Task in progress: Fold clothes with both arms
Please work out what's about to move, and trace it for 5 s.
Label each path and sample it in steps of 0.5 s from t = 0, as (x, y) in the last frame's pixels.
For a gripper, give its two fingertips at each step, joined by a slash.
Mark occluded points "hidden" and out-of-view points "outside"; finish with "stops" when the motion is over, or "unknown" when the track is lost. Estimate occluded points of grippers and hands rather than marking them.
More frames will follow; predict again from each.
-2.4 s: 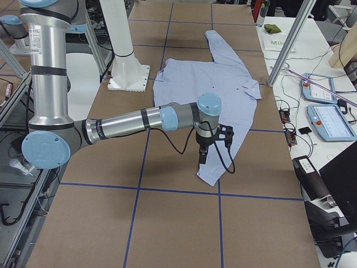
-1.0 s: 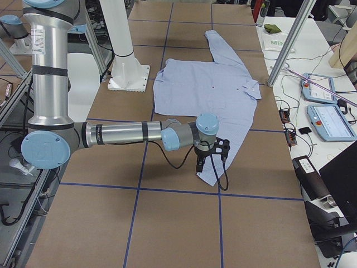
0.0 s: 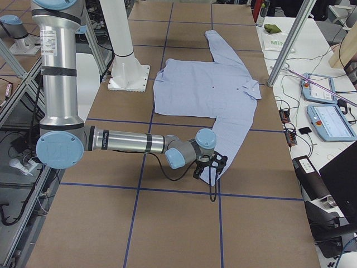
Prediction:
light blue shirt: (213, 96) (213, 96) (213, 96) (213, 96) (213, 96) (212, 93) (210, 90) (209, 87) stops
robot's right gripper: (205, 165)/(199, 177) (205, 166)/(199, 178) (204, 167)/(198, 178) (202, 171)/(199, 177) (202, 169)/(202, 169) (218, 137)/(218, 138) (228, 96)/(228, 96) (228, 68)/(228, 68) (223, 60)/(222, 60) (221, 53)/(218, 61) (221, 50)/(215, 60)

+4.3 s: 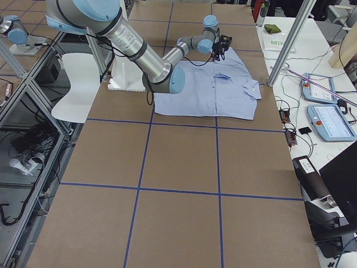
robot's left gripper: outside outside (205, 6)/(204, 9) (209, 21)/(210, 25) (211, 27)/(212, 30) (211, 30)/(211, 33) (212, 32)/(212, 32) (220, 33)/(220, 33) (222, 55)/(222, 55) (227, 69)/(227, 69) (230, 72)/(230, 72)
robot's right gripper: (222, 56)/(220, 60) (221, 49)/(216, 59) (224, 61)/(217, 71) (226, 73)/(219, 84) (226, 74)/(219, 85) (226, 74)/(219, 85) (226, 74)/(219, 85) (232, 77)/(225, 89) (237, 97)/(232, 110) (235, 107)/(230, 121) (234, 107)/(229, 121)

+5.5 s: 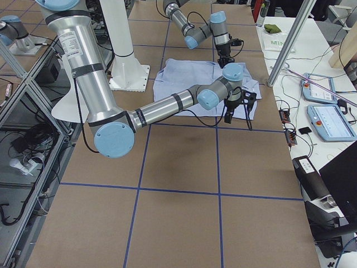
robot's left gripper: (227, 76)/(230, 76) (218, 67)/(224, 67) (212, 46)/(215, 46) (212, 34)/(214, 33) (212, 32)/(214, 32) (212, 32)/(214, 31) (212, 32)/(214, 31) (212, 32)/(214, 31) (208, 33)/(211, 33) (186, 45)/(189, 47) (170, 54)/(173, 57)
robot's right gripper: (234, 108)/(229, 122) (221, 100)/(215, 113) (187, 94)/(179, 104) (164, 98)/(155, 107) (160, 106)/(152, 114) (159, 108)/(153, 114) (159, 109)/(154, 113) (157, 110)/(155, 113) (156, 110)/(156, 110) (157, 108)/(157, 108) (157, 107)/(157, 107)

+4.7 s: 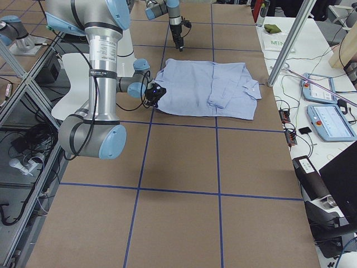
light blue shirt: (206, 90) (206, 90) (206, 89) (206, 89) (206, 89) (206, 89) (208, 89) (212, 89) (215, 88) (219, 89) (224, 89)
robot's left gripper: (177, 50)/(180, 53) (166, 56)/(169, 59) (164, 60)/(167, 63) (165, 62)/(167, 64) (168, 63)/(168, 63) (168, 58)/(168, 59) (164, 56)/(164, 56) (161, 51)/(161, 52) (183, 44)/(183, 44) (203, 39)/(203, 39) (222, 44)/(222, 44)
robot's right gripper: (157, 107)/(157, 107) (158, 107)/(157, 108) (158, 107)/(158, 107) (159, 107)/(159, 107) (159, 107)/(159, 107) (158, 109)/(158, 109) (157, 111)/(157, 111) (158, 105)/(158, 106) (177, 92)/(177, 92) (204, 92)/(204, 92) (223, 96)/(223, 96)

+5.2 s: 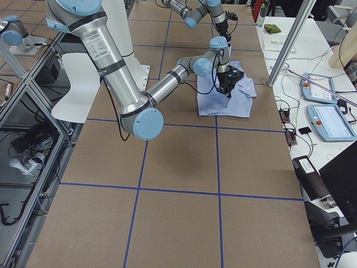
light blue shirt: (225, 89) (226, 89) (227, 89) (228, 89) (228, 89) (228, 89) (228, 89) (228, 89) (228, 89) (221, 92) (204, 96)
robot's left gripper: (228, 46)/(228, 46) (239, 51)/(239, 51) (243, 53)/(243, 53) (244, 49)/(247, 51) (240, 45)/(243, 47) (238, 45)/(241, 46) (237, 44)/(241, 46) (237, 44)/(240, 46) (237, 44)/(240, 46) (237, 44)/(240, 45) (230, 45)/(233, 46)
robot's right gripper: (228, 97)/(228, 97) (240, 102)/(240, 102) (245, 109)/(244, 109) (250, 104)/(245, 109) (235, 101)/(229, 107) (213, 106)/(206, 111) (211, 109)/(203, 115) (212, 109)/(204, 115) (208, 111)/(206, 113) (200, 107)/(200, 107) (161, 98)/(161, 99)

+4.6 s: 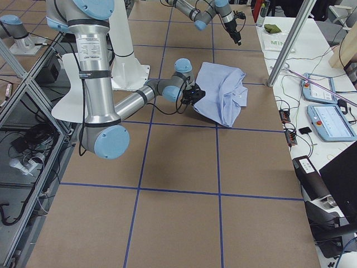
light blue shirt: (220, 93) (200, 97) (179, 100) (162, 103) (162, 103) (162, 103) (162, 103) (162, 103) (166, 101) (175, 98) (191, 92)
robot's left gripper: (237, 44)/(240, 45) (227, 45)/(229, 46) (208, 50)/(210, 51) (191, 58)/(195, 59) (182, 66)/(186, 67) (181, 70)/(184, 72) (181, 72)/(184, 74) (182, 73)/(184, 75) (185, 75)/(185, 75) (200, 69)/(200, 69) (228, 67)/(228, 67)
robot's right gripper: (195, 105)/(195, 105) (153, 96)/(152, 96) (125, 87)/(123, 88) (149, 79)/(139, 85) (189, 77)/(178, 86) (197, 79)/(187, 89) (198, 80)/(187, 90) (198, 81)/(187, 91) (199, 82)/(188, 92) stops

